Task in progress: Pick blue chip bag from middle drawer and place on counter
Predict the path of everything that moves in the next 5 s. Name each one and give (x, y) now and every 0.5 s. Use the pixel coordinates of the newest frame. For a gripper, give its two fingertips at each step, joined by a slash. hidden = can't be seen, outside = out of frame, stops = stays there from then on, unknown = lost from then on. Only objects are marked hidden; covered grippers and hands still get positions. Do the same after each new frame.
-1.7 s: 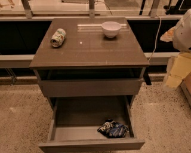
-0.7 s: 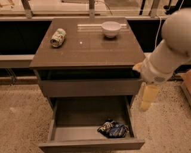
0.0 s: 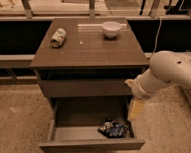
robot gripper with yellow fingers: (125, 82)/(129, 120) (125, 84)/(130, 121) (123, 95)/(127, 121) (121, 110)/(124, 120) (120, 118)/(122, 122) (119, 120)/(121, 128) (118, 121)/(121, 131) (119, 122)/(121, 132) (120, 118)/(123, 137) (120, 123)/(123, 136) (120, 127)/(121, 134)

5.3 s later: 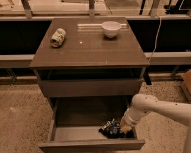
blue chip bag: (113, 129) (111, 120) (108, 114) (105, 108) (105, 99) (106, 88) (108, 78) (106, 61) (104, 45) (99, 41) (95, 43)
robot gripper with yellow fingers: (120, 129)/(121, 132) (120, 119)/(120, 123) (119, 112)/(119, 117) (118, 106)/(118, 111) (119, 96)/(120, 102) (121, 84)/(122, 90) (123, 73)/(125, 78) (120, 54)/(121, 59) (118, 36)/(118, 40) (111, 32)/(112, 37) (107, 34)/(108, 39)

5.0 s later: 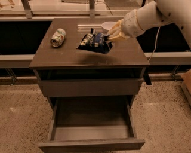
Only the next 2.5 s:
blue chip bag: (95, 43) (93, 43) (93, 48) (96, 52) stops
robot gripper with yellow fingers: (107, 34)/(108, 39) (103, 34)/(104, 39) (101, 36)/(102, 42) (103, 23)/(104, 52) (107, 14)/(108, 53) (110, 10)/(110, 50)

